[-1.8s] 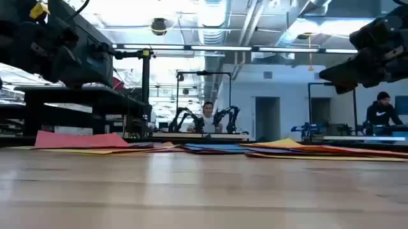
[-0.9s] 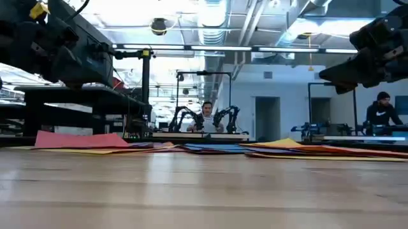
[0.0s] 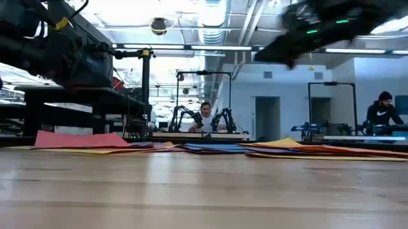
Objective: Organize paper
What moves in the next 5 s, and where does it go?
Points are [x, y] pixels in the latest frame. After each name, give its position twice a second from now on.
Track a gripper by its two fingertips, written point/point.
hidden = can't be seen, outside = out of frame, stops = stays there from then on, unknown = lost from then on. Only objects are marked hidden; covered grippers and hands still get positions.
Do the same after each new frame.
left gripper: [88, 93]/[93, 91] [105, 103]/[110, 101] [121, 116]/[126, 114] [132, 135]/[137, 134] [135, 135]/[139, 134] [137, 135]/[142, 134] [138, 133]/[143, 132] [140, 122]/[144, 121] stops
right gripper: [254, 59]/[290, 68] [233, 69]/[251, 74] [219, 77]/[223, 77] [229, 74]/[232, 75] [230, 75]/[234, 76] [233, 83]/[237, 83] [244, 117]/[249, 115] [260, 144]/[268, 144] [264, 145]/[270, 144] [267, 141]/[271, 141] [273, 142]/[277, 142]

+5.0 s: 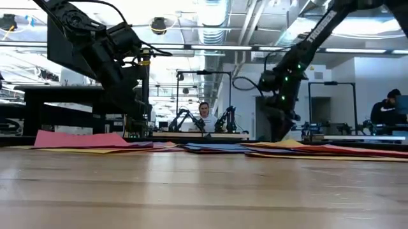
left gripper: [142, 122]/[145, 121] [142, 122]/[145, 121] [142, 122]/[145, 121] [143, 122]/[147, 121] [160, 104]/[163, 102] [154, 110]/[157, 108] stops
right gripper: [273, 142]/[277, 142] [273, 146]/[277, 146] [283, 142]/[286, 142] [299, 128]/[302, 128] [310, 146]/[315, 146] [337, 139]/[345, 142] [334, 143]/[345, 151] [329, 145]/[340, 157] [328, 137]/[333, 147] [327, 142]/[332, 151] [326, 147]/[331, 156]

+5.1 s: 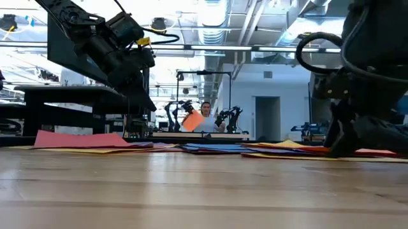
orange paper sheet: [338, 151] [338, 151] [336, 151] [325, 148] [269, 144] [257, 144] [263, 147] [311, 154] [370, 162] [392, 163] [395, 163]
yellow paper sheet: [291, 146] [291, 146] [291, 146] [290, 145] [253, 147] [244, 148] [242, 152] [226, 152] [226, 151] [233, 150] [233, 150]
purple paper sheet: [287, 151] [287, 151] [287, 151] [287, 151] [319, 149] [325, 149] stops
left gripper: [153, 111]/[156, 109] [152, 112]/[155, 110] [152, 112]/[155, 110] [152, 112]/[155, 110] [157, 108]/[159, 106] [144, 130]/[147, 128] [154, 151]/[157, 149] [159, 154]/[162, 152] [164, 153]/[168, 151] stops
right gripper: [326, 148]/[330, 156] [323, 143]/[330, 151] [321, 145]/[324, 151] [311, 140]/[315, 142] [304, 115]/[307, 117] [299, 111]/[303, 114] [301, 116]/[305, 120] outside outside outside outside

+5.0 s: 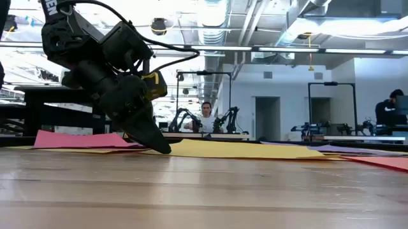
yellow paper sheet: [233, 150] [232, 150] [231, 150] [229, 150] [229, 150] [229, 151] [247, 155] [209, 165] [203, 168] [206, 169] [208, 169]
purple paper sheet: [325, 149] [325, 149] [325, 149] [325, 149] [325, 149] [325, 149] [325, 149] [314, 148] [304, 146] [294, 143] [289, 141]
red paper sheet: [80, 141] [80, 141] [80, 141] [83, 136] [86, 130] [80, 140] [80, 140] [75, 140] stops
yellow paper sheet: [86, 150] [86, 150] [86, 150] [84, 144] [80, 136] [82, 150] [82, 150] [72, 151] stops
left gripper: [166, 153]/[170, 151] [160, 153]/[163, 150] [128, 149]/[132, 147] [104, 149]/[108, 146] [98, 153]/[103, 150] [174, 105]/[180, 99] [206, 155]/[214, 151] [163, 117]/[168, 113] [167, 125]/[166, 127] [183, 145]/[175, 153] [194, 156]/[182, 168]
right gripper: outside outside outside [260, 140]/[265, 142] [244, 127]/[251, 143] [273, 141]/[279, 144] [300, 109]/[305, 111] [314, 109]/[320, 112] [312, 123]/[318, 126] [307, 141]/[312, 142] [294, 151]/[299, 152]

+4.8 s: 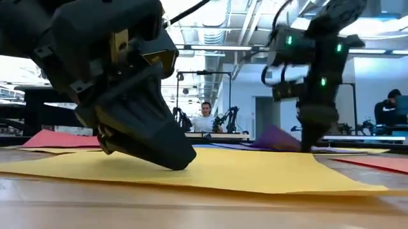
yellow paper sheet: [207, 169] [209, 169] [210, 169] [199, 176] [182, 185] [177, 182] [207, 161] [207, 172] [207, 184] [218, 186] [220, 186]
purple paper sheet: [288, 141] [289, 141] [290, 140] [303, 139] [303, 148] stops
yellow paper sheet: [331, 151] [327, 148] [322, 144] [337, 145] [347, 153] [347, 153] hidden hidden [347, 153] stops
left gripper: [192, 157]/[180, 169] [197, 155]/[185, 168] [201, 153]/[189, 167] [177, 151]/[168, 162] [114, 156]/[110, 159] [19, 173]/[20, 168] [95, 166]/[99, 162] [88, 168]/[94, 163] [81, 170]/[88, 165] [98, 147]/[105, 144] [124, 156]/[130, 152]
right gripper: [303, 151]/[309, 152] [279, 151]/[285, 151] [255, 150]/[261, 151] [269, 137]/[276, 138] [283, 129]/[293, 131] [310, 165]/[326, 170] [358, 174]/[382, 179] [376, 177]/[393, 183] [395, 181]/[405, 187] outside [381, 177]/[407, 181]

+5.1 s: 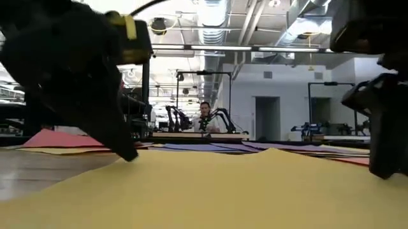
left gripper: [129, 160]/[135, 156] [136, 158]/[141, 153] [142, 155]/[147, 151] [148, 152]/[154, 148] [155, 151]/[160, 147] [154, 138]/[159, 134] [139, 135]/[145, 130] [131, 169]/[140, 162] [131, 175]/[142, 167] [130, 163]/[139, 157] [130, 137]/[137, 133]
right gripper: [381, 177]/[407, 181] outside outside outside outside outside [392, 174]/[401, 180] [356, 176]/[386, 185] [353, 177]/[388, 187] [351, 171]/[383, 180] [313, 141]/[330, 148]

